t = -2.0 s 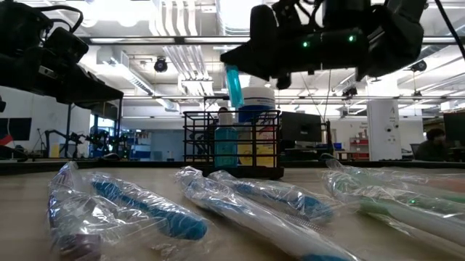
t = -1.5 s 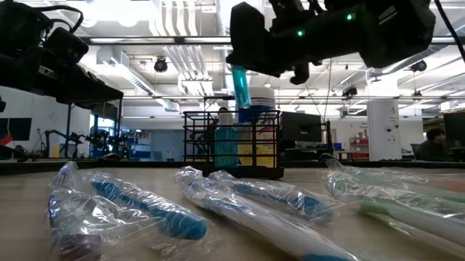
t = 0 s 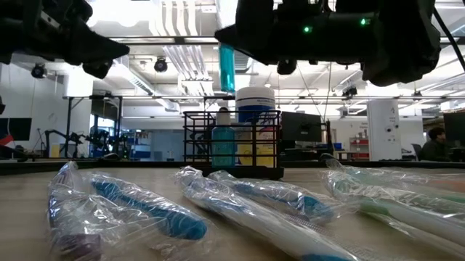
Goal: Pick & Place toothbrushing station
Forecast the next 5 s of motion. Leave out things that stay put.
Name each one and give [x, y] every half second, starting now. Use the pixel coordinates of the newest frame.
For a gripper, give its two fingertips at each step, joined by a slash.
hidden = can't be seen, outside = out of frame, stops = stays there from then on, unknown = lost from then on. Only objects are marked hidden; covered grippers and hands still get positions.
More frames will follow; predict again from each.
small blue mouthwash bottle: [227, 62] [231, 53] [235, 44] [247, 73] [238, 84] [229, 96] [242, 133] [244, 140] stops
robot's left gripper: [127, 57]/[126, 56] [157, 45]/[145, 34] [183, 43]/[168, 31] [164, 69]/[163, 68] [150, 73]/[150, 73] [146, 74]/[146, 73] [147, 71]/[147, 71] [147, 71]/[147, 70] [141, 56]/[140, 56] [130, 40]/[129, 39] [124, 22]/[124, 22]
robot's right gripper: [218, 34]/[223, 38] outside [229, 17]/[230, 23] [237, 49]/[243, 53] [226, 73]/[234, 76] [221, 77]/[229, 78] [226, 86]/[237, 88] [227, 73]/[233, 74] outside outside [363, 9]/[363, 9]

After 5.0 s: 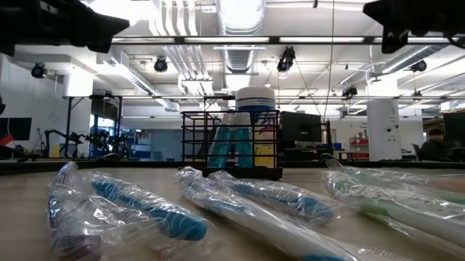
wrapped purple toothbrush: hidden hidden hidden hidden hidden hidden hidden hidden hidden [51, 3] [135, 2]
robot's left gripper: [124, 22]/[124, 22] [118, 19]/[118, 18] [113, 18]/[112, 18] [117, 9]/[117, 8] [69, 15]/[57, 8] [1, 93]/outside outside outside outside [77, 58]/[76, 58] [155, 0]/[155, 0]
robot's right gripper: [363, 9]/[363, 9] [373, 42]/[373, 42] [377, 44]/[377, 44] [377, 45]/[377, 45] [377, 48]/[377, 48] [377, 48]/[377, 48] [377, 48]/[377, 48] [377, 48]/[377, 48] [377, 48]/[377, 48] [377, 37]/[376, 37] [367, 4]/[366, 4]

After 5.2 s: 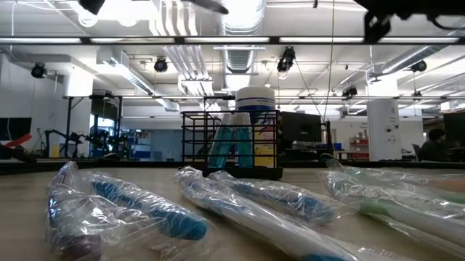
wrapped purple toothbrush: [190, 1] hidden [227, 0] [231, 1] [236, 1] [240, 2] [259, 3] [303, 4] [346, 4] [367, 20] [365, 30]
robot's left gripper: outside outside outside outside outside outside outside outside outside outside [109, 4]/[108, 4]
robot's right gripper: outside outside outside outside outside outside outside outside outside [366, 6]/[366, 7] [371, 16]/[371, 17]

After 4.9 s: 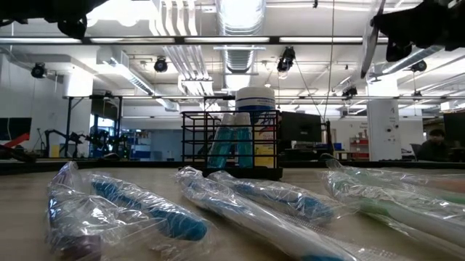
wrapped purple toothbrush: [373, 35] [331, 9] [305, 30] [280, 51] [254, 73] [253, 83] [256, 98] [261, 117] [262, 124] stops
robot's right gripper: [372, 21]/[371, 21] outside [266, 23]/[266, 23] [260, 55]/[260, 55] [251, 84]/[251, 84] [249, 104]/[249, 104] [249, 100]/[249, 103] [273, 53]/[272, 62] [369, 29]/[360, 43] [437, 79]/[419, 96] outside/[463, 157]

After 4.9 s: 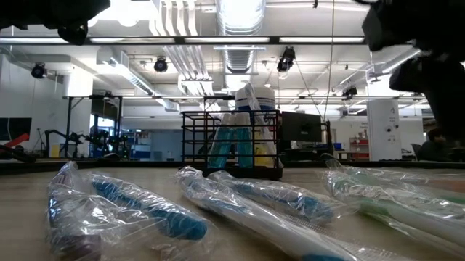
wrapped orange toothbrush: [414, 180] [414, 180] [414, 180] [412, 144] [400, 50] [402, 9] [410, 16] [400, 6] hidden hidden [200, 1]
robot's left gripper: [109, 10]/[109, 10] [109, 10]/[109, 10] [109, 10]/[109, 10] [109, 10]/[109, 10] [109, 9]/[109, 9] [109, 10]/[109, 9] [109, 9]/[109, 9] [109, 4]/[109, 4] outside outside outside
robot's right gripper: outside/[456, 142] outside/[464, 183] outside outside [385, 41]/[384, 42] outside outside outside outside outside outside

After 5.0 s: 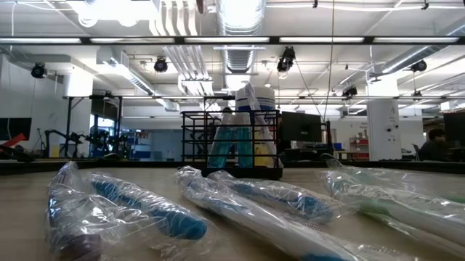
wrapped orange toothbrush: [200, 1] [196, 1] [194, 1] [195, 1] [195, 1] [195, 1] hidden hidden [110, 1] [100, 10] [101, 29]
robot's left gripper: outside outside outside outside outside outside outside outside outside outside [113, 7]/[111, 5]

